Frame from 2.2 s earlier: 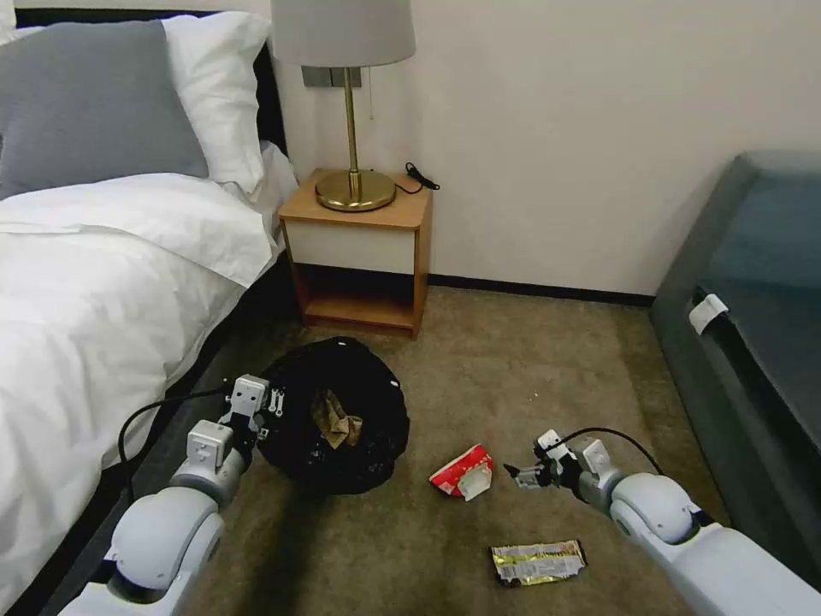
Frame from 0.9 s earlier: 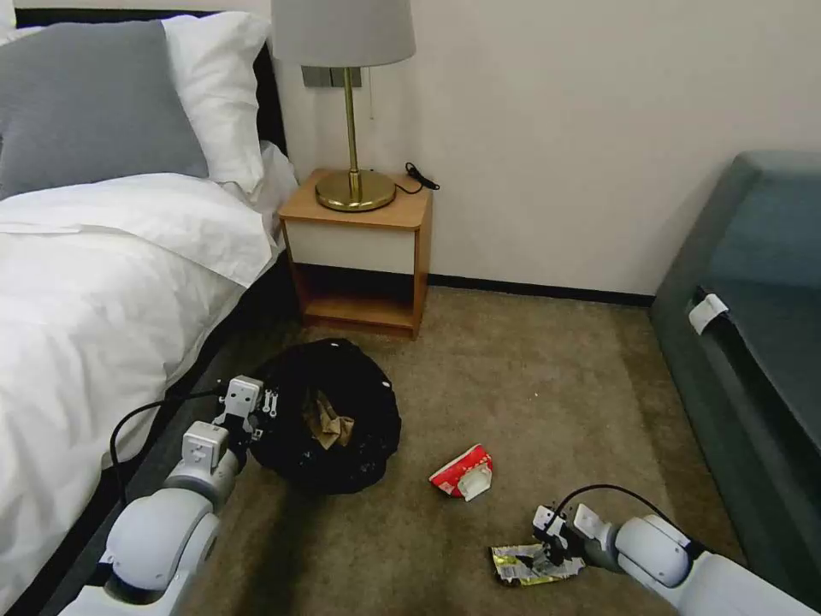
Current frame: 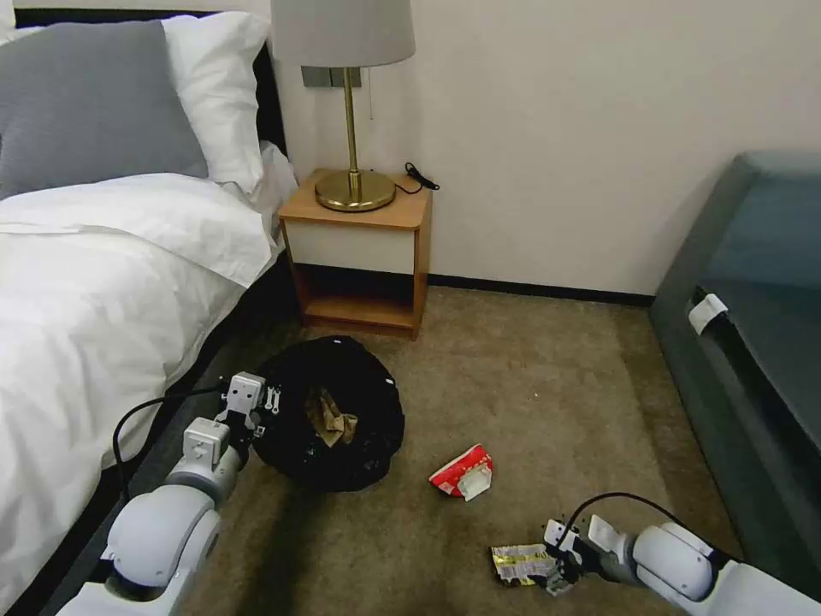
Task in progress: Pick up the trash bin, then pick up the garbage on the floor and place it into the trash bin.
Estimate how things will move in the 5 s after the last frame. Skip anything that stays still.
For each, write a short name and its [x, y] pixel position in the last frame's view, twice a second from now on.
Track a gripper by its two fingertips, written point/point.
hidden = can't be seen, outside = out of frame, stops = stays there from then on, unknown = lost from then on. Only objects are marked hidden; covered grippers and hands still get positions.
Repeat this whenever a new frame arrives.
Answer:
robot's right gripper: [547, 528]/[532, 576] [550, 537]/[534, 584] [547, 540]/[532, 585] [542, 543]/[530, 583] [542, 551]/[534, 576] [538, 565]/[538, 565] [535, 559]/[535, 559] [531, 553]/[531, 553] [531, 544]/[528, 551] [537, 534]/[526, 564] [541, 530]/[526, 575]

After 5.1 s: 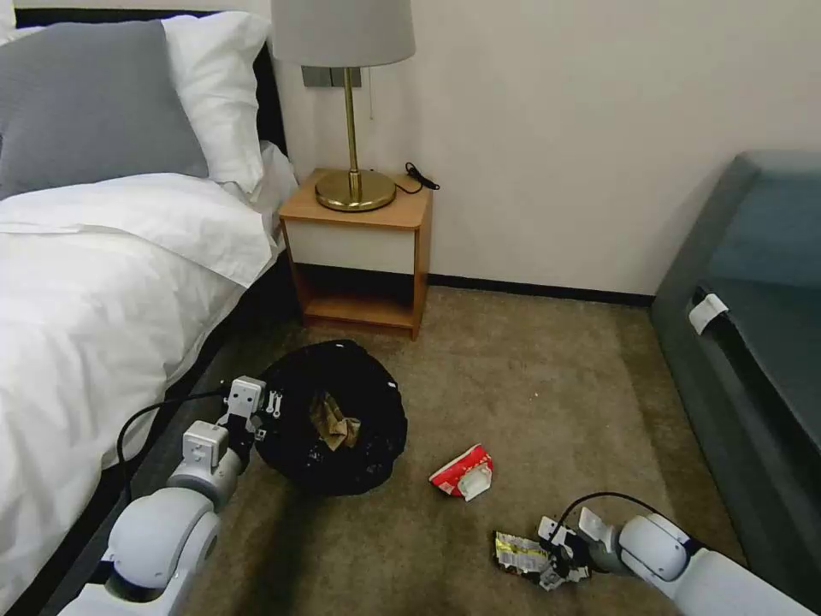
trash bin with black liner: [332, 418] [333, 418] [333, 418] [334, 418] [335, 418] [335, 418] [336, 417] [339, 421] [346, 417] stops
yellow and silver snack wrapper: [541, 560] [541, 559] [537, 555] [535, 554] [534, 547] [531, 530] [529, 500] [508, 397] [458, 309] [407, 327] [398, 330]
crumpled brown paper: [335, 422] [336, 422] [336, 422] [336, 422] [337, 422] [337, 422] [339, 421] [341, 423] [349, 420] stops
robot's left gripper: [279, 376]/[282, 377] [279, 376]/[282, 377] [279, 377]/[283, 378] [280, 377]/[283, 378] [281, 377]/[284, 378] [280, 376]/[283, 377] [283, 375]/[286, 376] [285, 378]/[289, 379] [292, 376]/[296, 376] stops
robot's right gripper: [541, 531]/[526, 575] [543, 534]/[529, 578] [538, 540]/[527, 574] [537, 543]/[528, 571] [532, 538]/[526, 558] [526, 532]/[526, 532] [521, 499]/[521, 499] [503, 399]/[503, 399] [456, 305]/[456, 305] [400, 327]/[400, 327] [389, 320]/[389, 320]

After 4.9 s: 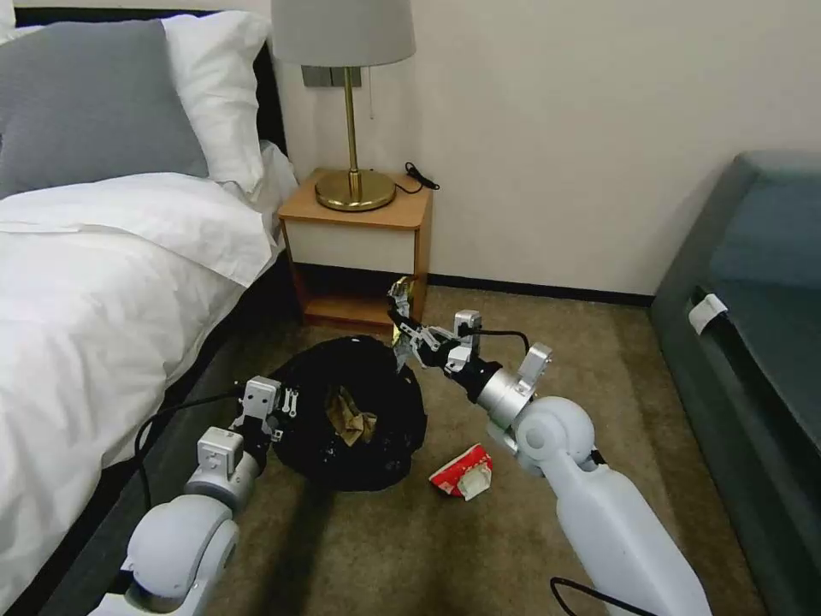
trash bin with black liner: [348, 413] [355, 415] [355, 414] [354, 413] [359, 414] [365, 414] [371, 414] [354, 410] [334, 405] [326, 405] [332, 414]
yellow and silver snack wrapper: [402, 322] [382, 359] [383, 384] [383, 408] [390, 412] [398, 410] [406, 408] [390, 404] [370, 400] [363, 399] [370, 410]
crumpled brown paper: [350, 417] [359, 417] [357, 417] [356, 416] [361, 419] [368, 422] [374, 425] [357, 421] [336, 415] [328, 416] [335, 424]
robot's left gripper: [294, 372]/[297, 373] [300, 372]/[303, 373] [300, 373]/[304, 374] [298, 373]/[301, 374] [299, 376]/[303, 376] [310, 382]/[313, 382] [313, 385]/[316, 385] [295, 381]/[298, 381] [269, 373]/[272, 373] [264, 372]/[267, 372] [272, 380]/[275, 380]
robot's right gripper: [393, 317]/[393, 317] [375, 351]/[375, 351] [378, 389]/[366, 396] [398, 378]/[364, 400] [411, 364]/[374, 387] [420, 335]/[383, 352] [442, 319]/[404, 333] [504, 338]/[467, 355] [500, 403]/[466, 426] [498, 441]/[470, 472] [479, 458]/[454, 491]

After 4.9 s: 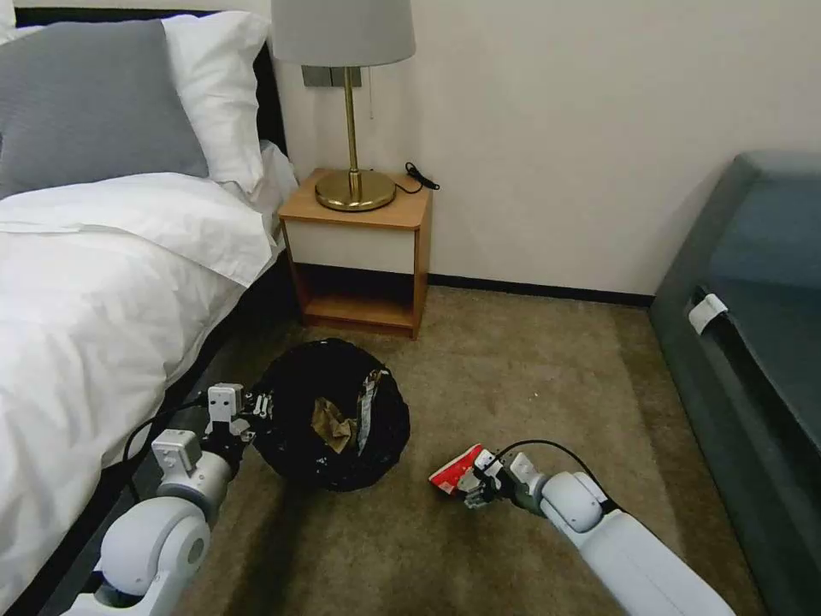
trash bin with black liner: [331, 415] [337, 413] [340, 412] [337, 412] [332, 412] [332, 413] [331, 415] [331, 415] [343, 411] [351, 412] [355, 413]
yellow and silver snack wrapper: [369, 411] [374, 409] [377, 408] [374, 407] [369, 406] [369, 407] [369, 408] [369, 408] [382, 403] [388, 405] [392, 404]
crushed red and white paper cup: [463, 472] [466, 470] [475, 469] [494, 480] [506, 491] [509, 488] [508, 471] [525, 404] [496, 350] [404, 349] [356, 398]
crumpled brown paper: [333, 425] [339, 422] [343, 421] [339, 420] [335, 420] [335, 421] [333, 422] [335, 422] [346, 418] [355, 421] [360, 421]
robot's left gripper: [271, 381]/[274, 381] [275, 379]/[278, 379] [277, 378]/[281, 378] [273, 377]/[276, 378] [268, 378]/[271, 378] [268, 379]/[271, 379] [267, 381]/[270, 381] [265, 383]/[269, 383] [276, 380]/[280, 380] [285, 383]/[289, 382] [290, 384]/[294, 384]
robot's right gripper: [482, 457]/[457, 491] [479, 460]/[455, 492] [485, 462]/[463, 491] [482, 473]/[472, 486] [480, 478]/[480, 478] [484, 469]/[484, 469] [485, 453]/[485, 453] [505, 385]/[505, 386] [479, 322]/[479, 322] [389, 300]/[389, 300] [341, 359]/[340, 359]

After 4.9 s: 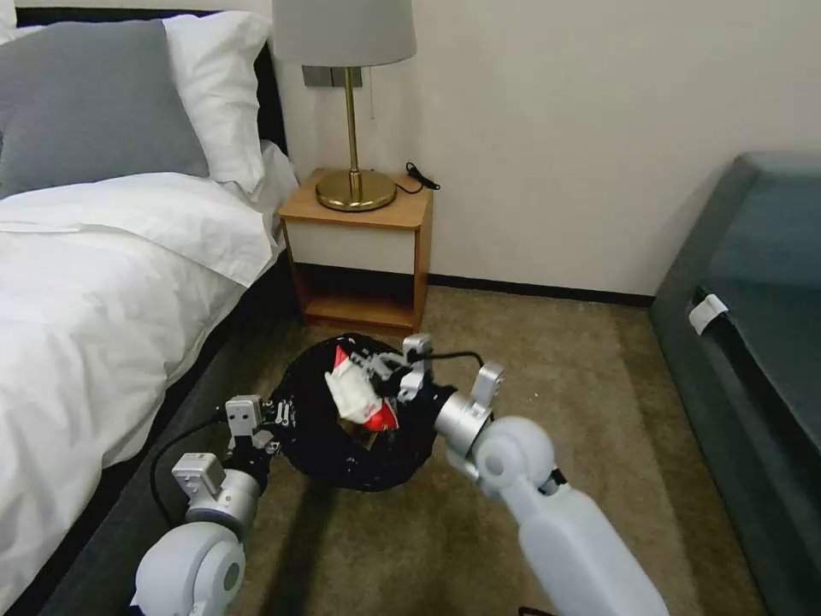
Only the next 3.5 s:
trash bin with black liner: [355, 413] [355, 411] [358, 406] [369, 388] [368, 387] [364, 396] stops
yellow and silver snack wrapper: [393, 404] [391, 402] [391, 395] [397, 367] [382, 359] [369, 366] stops
crushed red and white paper cup: [359, 390] [343, 429] [340, 426] [356, 406] [361, 402] [357, 410] stops
crumpled brown paper: [361, 422] [359, 418] [359, 416] [374, 395] [375, 392] [369, 400] stops
robot's left gripper: [290, 385]/[294, 385] [294, 384]/[297, 383] [300, 383]/[303, 382] [312, 369]/[314, 369] [310, 372]/[312, 371] [308, 385]/[318, 376] [284, 379]/[321, 370] [282, 371]/[330, 371]
robot's right gripper: [344, 348]/[344, 348] [354, 354]/[340, 360] [452, 288]/[418, 292] [555, 284]/[519, 275] [568, 300]/[530, 291] [577, 306]/[537, 299] [586, 323]/[542, 316] [605, 369]/[559, 356]

